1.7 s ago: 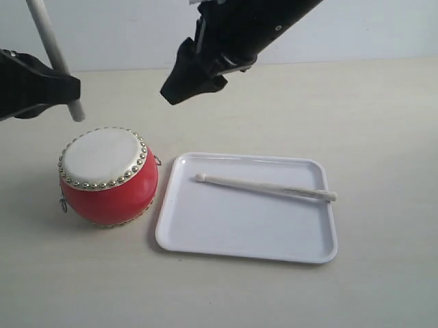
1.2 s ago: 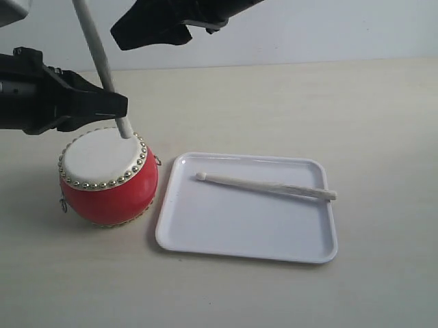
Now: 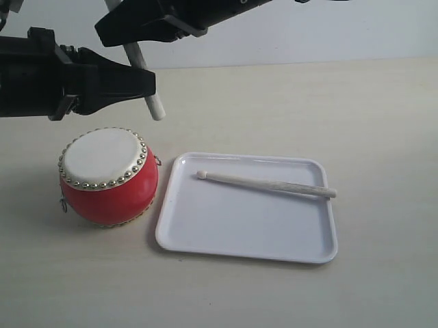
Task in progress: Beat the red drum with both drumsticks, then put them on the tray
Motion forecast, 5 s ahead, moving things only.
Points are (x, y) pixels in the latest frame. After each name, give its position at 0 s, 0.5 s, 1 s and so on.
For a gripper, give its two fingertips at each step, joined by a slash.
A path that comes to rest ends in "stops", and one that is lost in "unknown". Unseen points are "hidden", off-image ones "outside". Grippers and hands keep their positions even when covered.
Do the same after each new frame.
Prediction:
white wooden drumstick: (129, 41) (219, 97) (265, 159) (250, 204) (245, 210) (248, 217) stops
robot's left gripper: (153, 84)/(161, 84) (115, 90)/(148, 94) (86, 46)/(86, 46) (66, 59)/(67, 60) (63, 58)/(63, 58) (56, 52)/(57, 52) (53, 51)/(54, 51) (45, 57)/(45, 57) outside outside outside
robot's right gripper: (98, 37)/(107, 35) (232, 55)/(240, 48) (267, 195)/(271, 187) (263, 227)/(265, 218) (251, 226)/(254, 213) (260, 219)/(265, 191) (251, 178)/(262, 152) (234, 122)/(247, 107) (239, 68)/(240, 68) outside outside

